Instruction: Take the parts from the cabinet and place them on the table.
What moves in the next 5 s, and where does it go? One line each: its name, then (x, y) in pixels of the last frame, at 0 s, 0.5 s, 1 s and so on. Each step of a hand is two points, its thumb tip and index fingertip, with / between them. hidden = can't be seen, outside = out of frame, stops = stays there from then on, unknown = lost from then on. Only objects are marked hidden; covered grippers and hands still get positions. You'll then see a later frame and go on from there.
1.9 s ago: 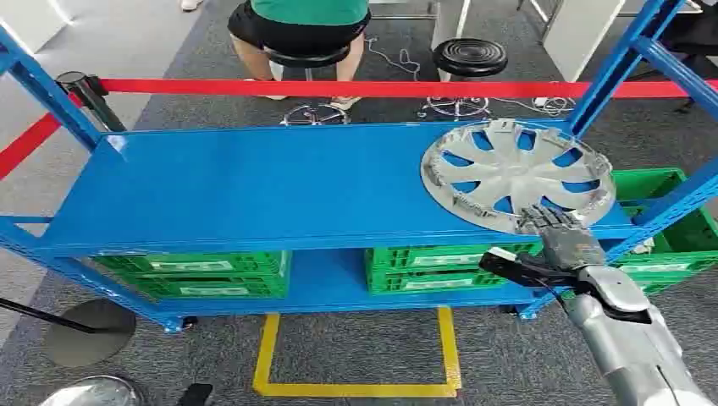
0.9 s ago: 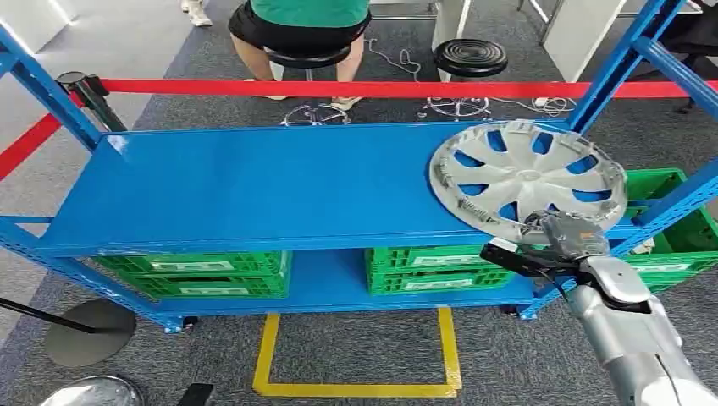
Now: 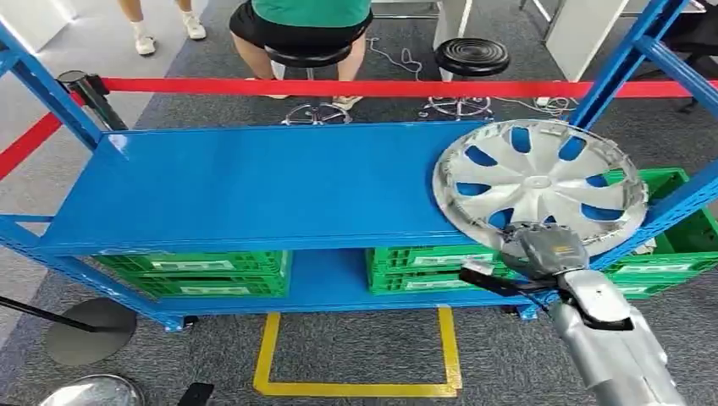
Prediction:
silver wheel hubcap: (541, 188) (531, 137) (521, 85) (513, 66) (506, 71) (503, 74) (506, 83) (534, 87) (523, 90) (522, 93) (522, 96)
right robot hand: (505, 242)/(503, 233) (491, 223)/(489, 212) (478, 204)/(475, 191) (471, 197)/(467, 183) (466, 200)/(463, 185) (465, 200)/(462, 185) (467, 200)/(465, 184) (469, 197)/(468, 181) (471, 200)/(471, 183) (470, 200)/(470, 185) (471, 204)/(471, 190)

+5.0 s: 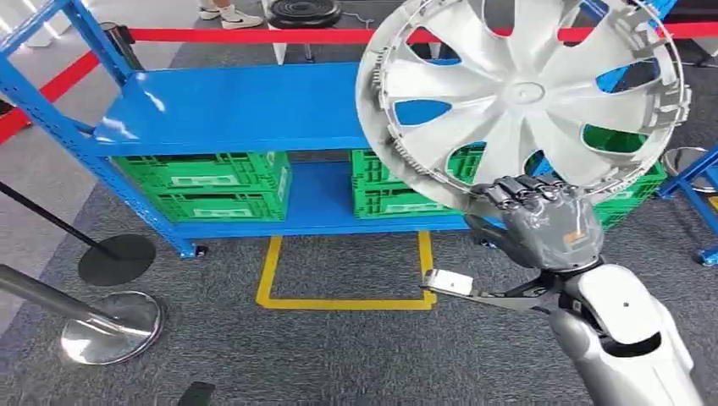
silver wheel hubcap: (522, 96) (513, 101) (509, 96) (501, 98) (510, 102) (499, 94) (484, 99) (469, 103) (485, 116) (496, 127) (502, 136)
right robot hand: (471, 204)/(471, 190) (467, 206)/(467, 192) (462, 200)/(461, 184) (455, 199)/(453, 183) (459, 202)/(457, 186) (451, 197)/(449, 182) (443, 201)/(441, 184) (435, 204)/(433, 187) (442, 211)/(440, 196) (451, 219)/(450, 205) (463, 227)/(462, 214)

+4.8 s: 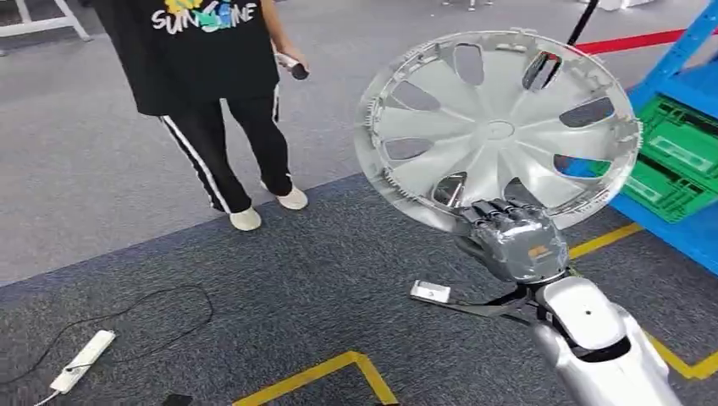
silver wheel hubcap: (497, 132) (510, 141) (522, 149) (549, 162) (580, 177) (593, 185) (605, 192) (606, 196) (600, 196) stops
white curved plastic cover: hidden hidden hidden hidden hidden hidden (2, 264) (41, 247) (105, 219) (168, 192) (235, 174)
right robot hand: (459, 225)/(458, 212) (469, 231)/(468, 217) (478, 236)/(479, 222) (500, 250)/(501, 236) (524, 266)/(526, 252) (536, 271)/(538, 258) (547, 277)/(550, 265) (548, 279)/(551, 266) (542, 279)/(545, 266) (536, 278)/(539, 265) (536, 279)/(539, 265)

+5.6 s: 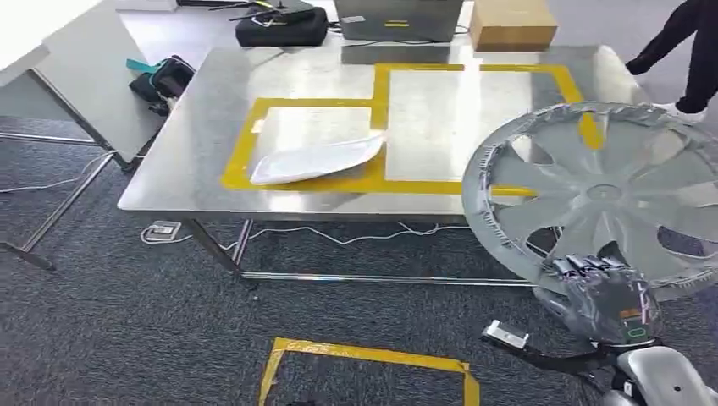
silver wheel hubcap: (605, 202) (616, 207) (628, 213) (640, 218) (656, 222) (669, 232) (688, 248) (705, 249) (702, 240) (600, 227) (503, 221)
white curved plastic cover: (317, 162) (328, 161) (338, 160) (346, 159) (346, 159) (347, 159) (346, 159) (346, 159) (345, 159) (349, 159) (359, 161)
right robot hand: (541, 279)/(544, 265) (551, 282)/(555, 267) (562, 284)/(567, 269) (572, 286)/(578, 272) (584, 289)/(591, 274) (598, 294)/(606, 279) (620, 302)/(628, 287) (642, 300)/(651, 285) (644, 292)/(653, 278) (558, 283)/(563, 269) (476, 282)/(476, 267)

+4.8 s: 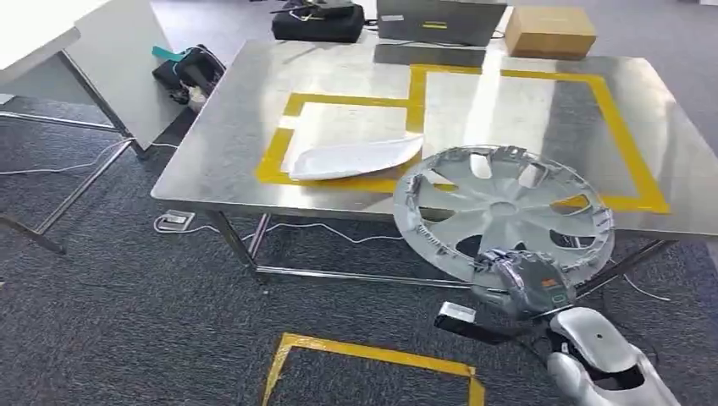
silver wheel hubcap: (504, 218) (502, 227) (507, 234) (514, 243) (526, 244) (533, 241) (541, 230) (533, 225) (519, 211) (466, 201) (413, 191)
white curved plastic cover: (355, 158) (361, 165) (357, 173) (369, 177) (369, 181) (380, 189) (369, 195) (389, 203) (369, 212) (335, 217) (301, 222)
right robot hand: (477, 277)/(477, 262) (475, 287)/(475, 272) (477, 292)/(477, 277) (485, 302)/(486, 286) (492, 301)/(494, 285) (496, 293)/(497, 277) (495, 277)/(496, 261) (487, 271)/(489, 257) (467, 251)/(470, 234) (422, 239)/(425, 224) (377, 228)/(379, 214)

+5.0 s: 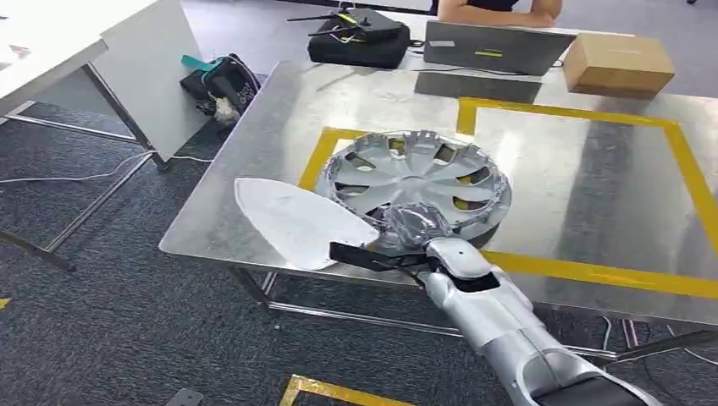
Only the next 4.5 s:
silver wheel hubcap: (413, 191) (522, 204) (643, 250) (660, 260) (638, 255) (582, 238) (531, 228) (518, 229) stops
right robot hand: (377, 228)/(379, 214) (470, 242)/(473, 228) (576, 282)/(585, 270) (587, 288)/(597, 278) (563, 284)/(572, 273) (521, 275)/(528, 263) (465, 270)/(473, 251) (430, 271)/(439, 238) (416, 272)/(428, 234) (410, 273)/(424, 237)

